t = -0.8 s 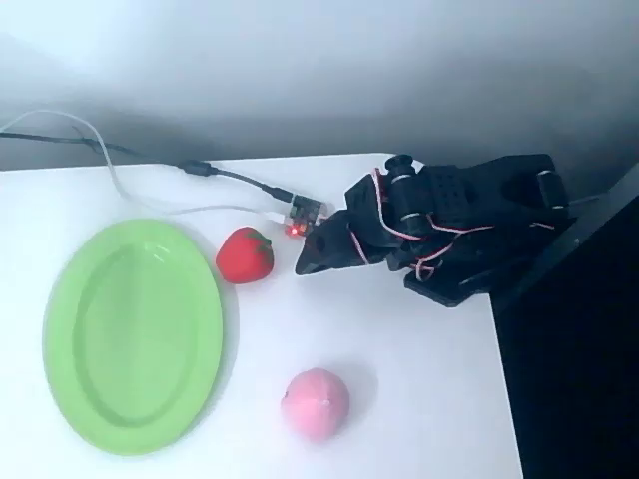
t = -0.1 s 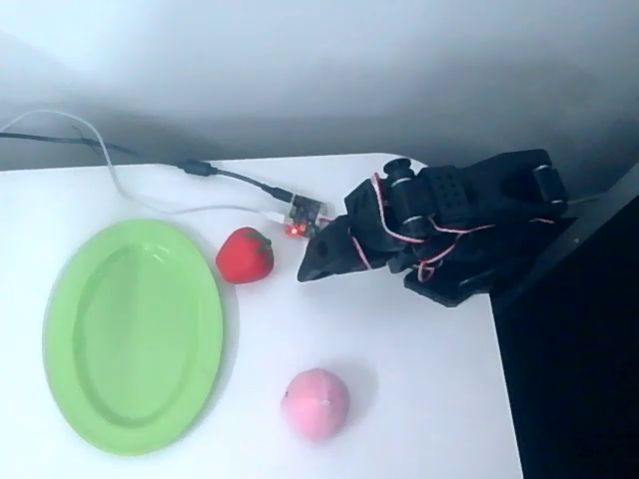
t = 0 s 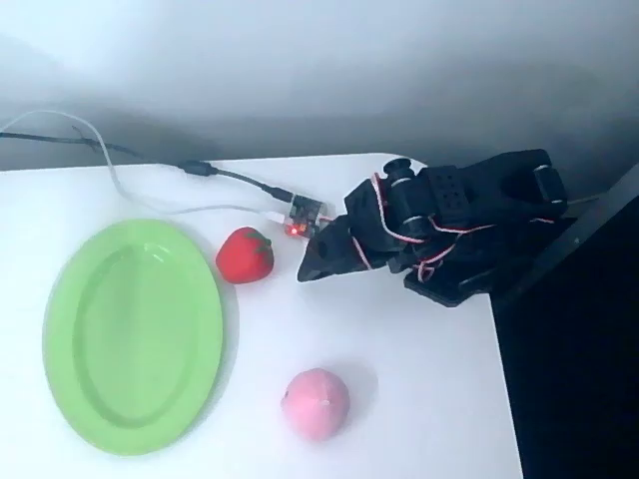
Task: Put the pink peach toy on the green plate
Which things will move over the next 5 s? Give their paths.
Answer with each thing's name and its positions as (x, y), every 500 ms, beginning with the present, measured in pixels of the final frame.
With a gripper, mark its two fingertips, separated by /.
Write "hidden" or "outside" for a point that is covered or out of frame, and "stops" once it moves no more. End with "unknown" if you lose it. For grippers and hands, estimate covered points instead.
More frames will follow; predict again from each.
pink peach toy: (316, 404) (316, 404) (316, 404) (316, 404) (316, 404) (316, 404) (317, 403) (311, 408) (252, 387) (173, 334) (157, 336)
gripper: (293, 277)/(293, 277) (280, 272)/(280, 272) (270, 279)/(271, 279) (257, 316)/(294, 303) (263, 423)/(311, 395) (268, 465)/(323, 427) (265, 471)/(325, 433) (274, 477)/(288, 468) (206, 436)/(216, 432) (84, 335)/(95, 334) (109, 346)/(122, 344)

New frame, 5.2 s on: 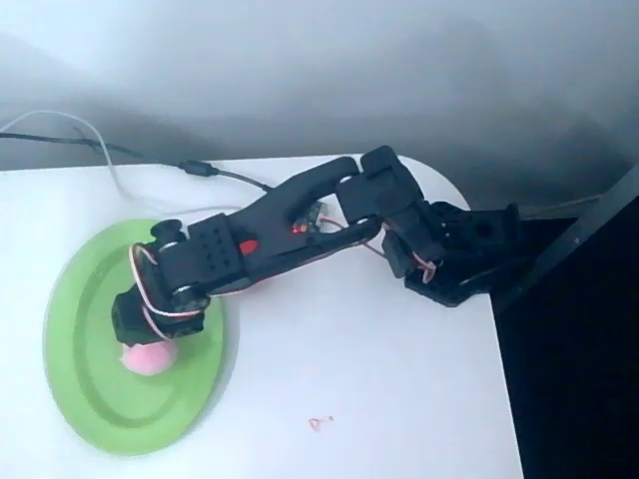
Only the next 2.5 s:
pink peach toy: (150, 344) (166, 341) stops
gripper: (82, 353)/(95, 350) (80, 355)/(132, 345) (65, 347)/(138, 333) (94, 278)/(142, 279) (257, 245)/(257, 245) (288, 257)/(288, 257)

